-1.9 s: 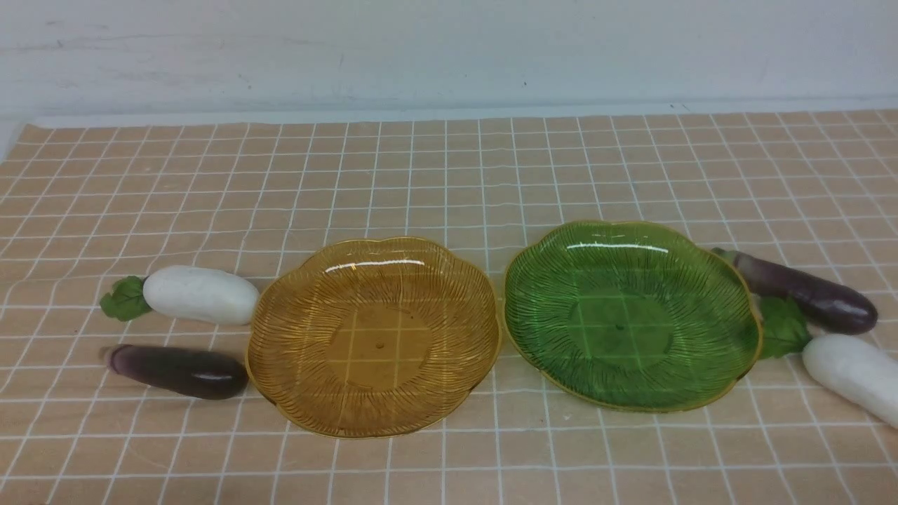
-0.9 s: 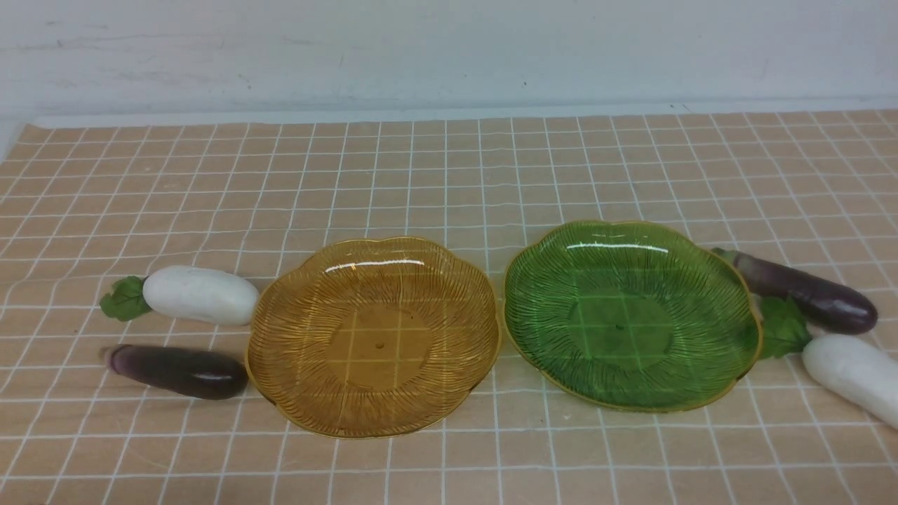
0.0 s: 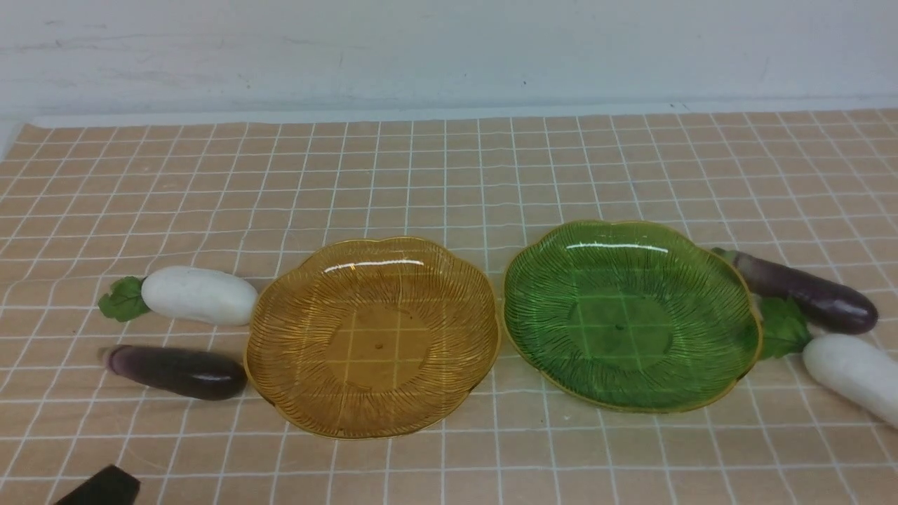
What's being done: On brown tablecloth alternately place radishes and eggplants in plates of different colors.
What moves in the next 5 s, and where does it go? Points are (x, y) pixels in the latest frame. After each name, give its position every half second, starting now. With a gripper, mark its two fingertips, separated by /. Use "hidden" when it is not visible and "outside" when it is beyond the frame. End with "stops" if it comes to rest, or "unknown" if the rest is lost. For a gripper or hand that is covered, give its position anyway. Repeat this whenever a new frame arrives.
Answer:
white radish with green leaves: (849, 369) (849, 369) (849, 369) (848, 366) (862, 294) (749, 299) (648, 323) stops
purple eggplant: (805, 293) (805, 293) (805, 293) (805, 293) (803, 290) (806, 290) (807, 293) (807, 296) (807, 296) (833, 282) (631, 182)
robot's left gripper: (122, 460)/(122, 460) (196, 504)/(217, 500) (184, 504)/(230, 500) (184, 504)/(230, 500) (156, 481)/(204, 472) (97, 499)/(155, 488) (97, 499)/(155, 490) (97, 499)/(155, 490) (97, 499)/(155, 490) (97, 497)/(154, 489) (92, 474)/(149, 461)
robot's right gripper: outside outside (860, 399)/outside (886, 338)/outside (652, 318)/(696, 312) (731, 269)/(767, 255) (835, 272)/(846, 269) (796, 313)/(857, 288) (807, 314)/(841, 300) (640, 191)/(674, 193) (426, 327)/(460, 317)

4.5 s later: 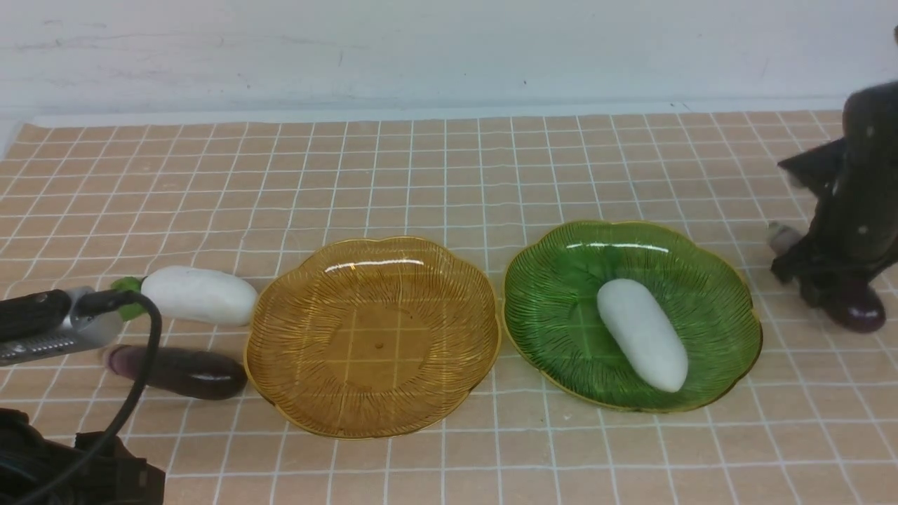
purple eggplant: (833, 282) (631, 182) (461, 275) (331, 347) (341, 349) stops
white radish with green leaves: (188, 295) (188, 295) (188, 295) (188, 295) (188, 295) (191, 294) (202, 272) (392, 224) (498, 246) (572, 288) (583, 295)
robot's left gripper: (97, 497)/(154, 489) (92, 474)/(149, 461) (28, 395)/(93, 383) (104, 307)/(159, 294) (152, 287)/(217, 259) (162, 304)/(207, 263) (207, 222)/(240, 202) (531, 275)/(572, 273) (457, 148)/(501, 140) (91, 310)/(96, 308) (136, 383)/(191, 342)
robot's right gripper: (640, 191)/(674, 193) (426, 327)/(460, 317) (418, 341)/(476, 312) (493, 231)/(507, 224) (530, 208)/(530, 207) (532, 202)/(534, 201) (620, 132)/(622, 131) outside outside outside outside

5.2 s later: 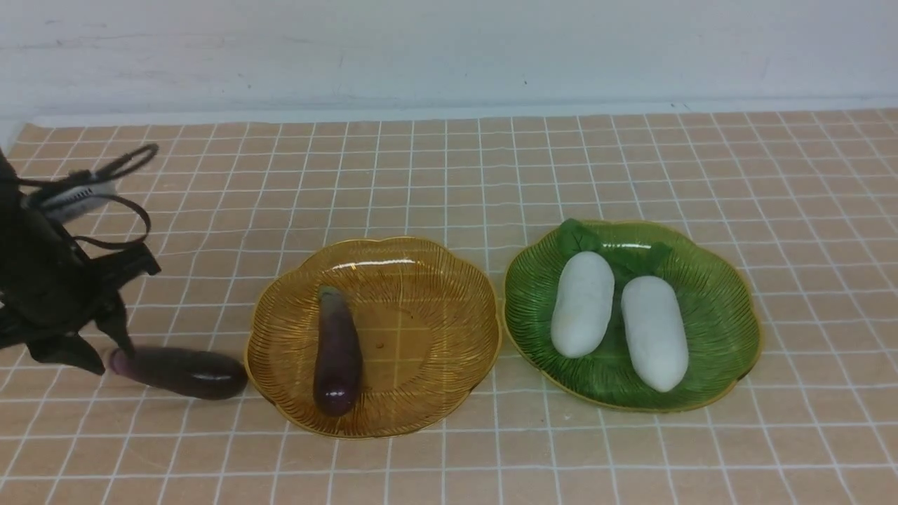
dark purple eggplant: (178, 372) (178, 372) (233, 375) (397, 310) (389, 316) stops
robot's left gripper: (149, 402)/(193, 370) (358, 289)/(380, 285) (399, 293)/(438, 295) (414, 257)/(414, 257) (394, 204)/(394, 204) (292, 170)/(292, 170) (135, 246)/(135, 246) (95, 367)/(95, 367) (133, 440)/(133, 440) outside outside

